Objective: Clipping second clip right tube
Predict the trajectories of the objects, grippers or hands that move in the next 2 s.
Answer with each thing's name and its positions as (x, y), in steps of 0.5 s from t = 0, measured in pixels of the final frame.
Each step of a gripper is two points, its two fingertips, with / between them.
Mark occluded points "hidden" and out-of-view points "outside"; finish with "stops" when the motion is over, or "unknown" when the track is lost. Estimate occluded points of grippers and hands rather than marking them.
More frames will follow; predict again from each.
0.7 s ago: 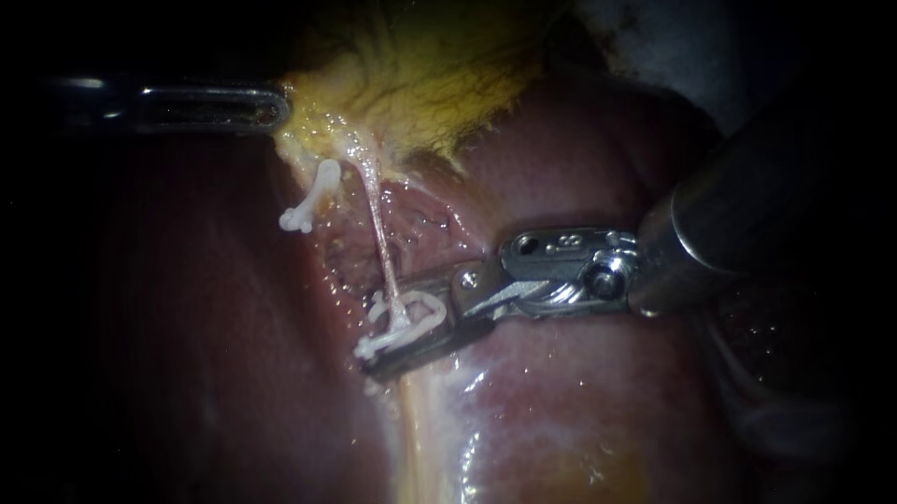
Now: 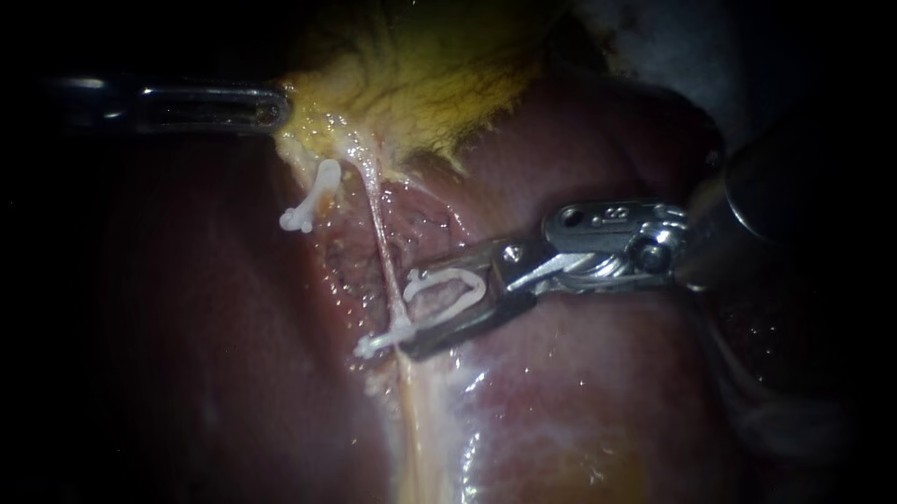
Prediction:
white surgical clip: (443, 297) (415, 300) (391, 303) (385, 305) (381, 306)
right gripper: (406, 274)/(406, 351) (375, 282)/(377, 348) (345, 289)/(352, 347) (334, 304)/(346, 350) (327, 316)/(336, 344)

